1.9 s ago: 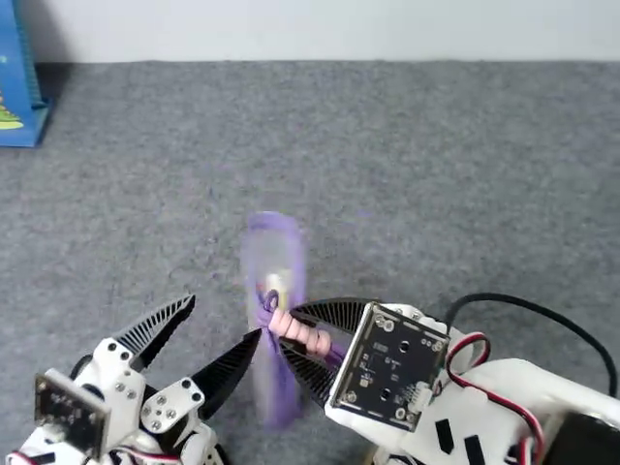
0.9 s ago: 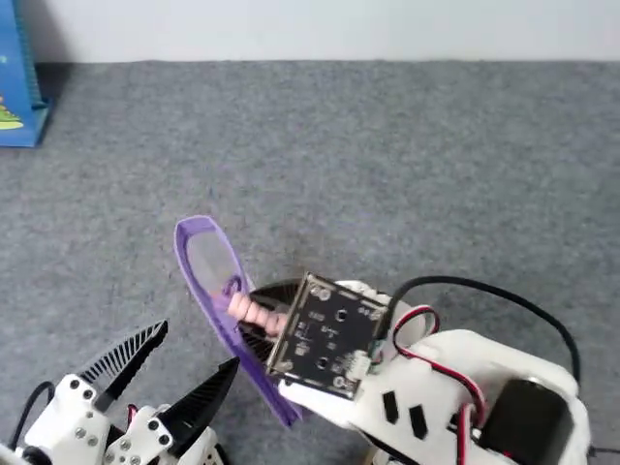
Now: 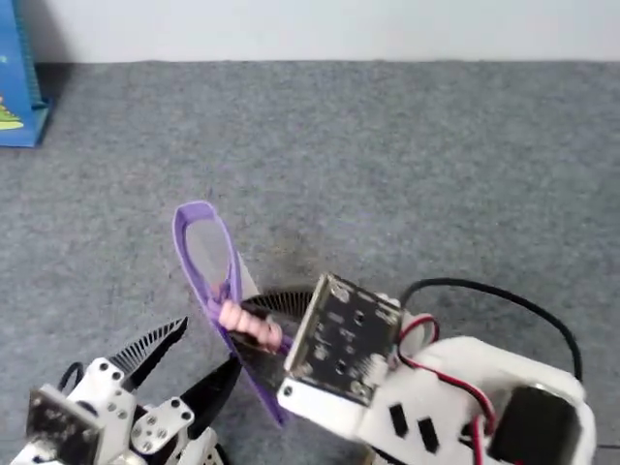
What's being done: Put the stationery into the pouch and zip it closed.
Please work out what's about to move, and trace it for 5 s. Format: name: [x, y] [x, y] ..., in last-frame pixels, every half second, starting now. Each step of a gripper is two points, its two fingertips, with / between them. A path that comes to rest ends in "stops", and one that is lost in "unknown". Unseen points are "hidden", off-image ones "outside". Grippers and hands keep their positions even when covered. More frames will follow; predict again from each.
purple mesh zipper pouch: [234, 310] [232, 310] [237, 302] [245, 309] [252, 323] [241, 322] [235, 317] [230, 311] [229, 306] stops
left gripper: [188, 317]/[239, 355] [189, 316]/[237, 352] [190, 316]/[218, 332] [181, 322]/[221, 343] [165, 334]/[232, 370] [145, 345]/[217, 384] [158, 339]/[218, 371] [179, 329]/[224, 351] [188, 325]/[220, 338] [190, 323]/[209, 331] [189, 323]/[206, 329]
right gripper: [239, 302]/[229, 328] [244, 317]/[234, 344] [257, 322]/[247, 348] [264, 328]/[254, 354] [264, 331]/[255, 357] [254, 319]/[244, 344] [249, 315]/[239, 340] [246, 313]/[236, 338] [255, 295]/[245, 319] [273, 268]/[262, 289] [314, 215]/[305, 225]

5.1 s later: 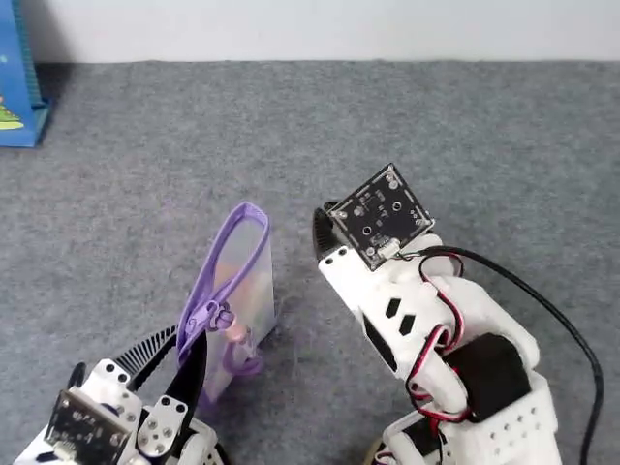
purple mesh zipper pouch: [230, 302] [228, 302] [227, 301] [228, 301] [230, 301] [229, 301] [227, 301] [227, 300] [232, 297] [237, 294] [249, 273]
right gripper: [324, 203]/[315, 210] [285, 240]/[276, 252] [247, 276]/[237, 293] [257, 259]/[247, 274] [307, 217]/[290, 232] [287, 266]/[261, 300] [244, 306]/[225, 338] [242, 285]/[230, 304] [279, 229]/[268, 244] [316, 172]/[305, 184] [338, 170]/[328, 181]

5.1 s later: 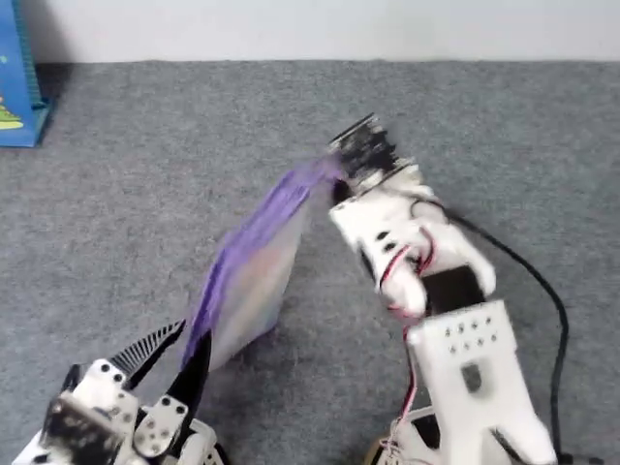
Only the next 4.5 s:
purple mesh zipper pouch: [252, 269] [271, 226] [298, 237] [304, 243] stops
left gripper: [186, 320]/[210, 329] [145, 275]/[200, 281] [137, 266]/[198, 271] [144, 266]/[171, 269] [161, 270]/[171, 270] [171, 279]/[178, 279] [179, 289]/[186, 290] [182, 294]/[189, 295] stops
right gripper: [343, 170]/[332, 180] [357, 195]/[341, 209] [381, 225]/[358, 246] [403, 251]/[383, 262] [412, 277]/[399, 282] [411, 288]/[401, 292] [410, 296]/[400, 299] [413, 299]/[405, 301] stops

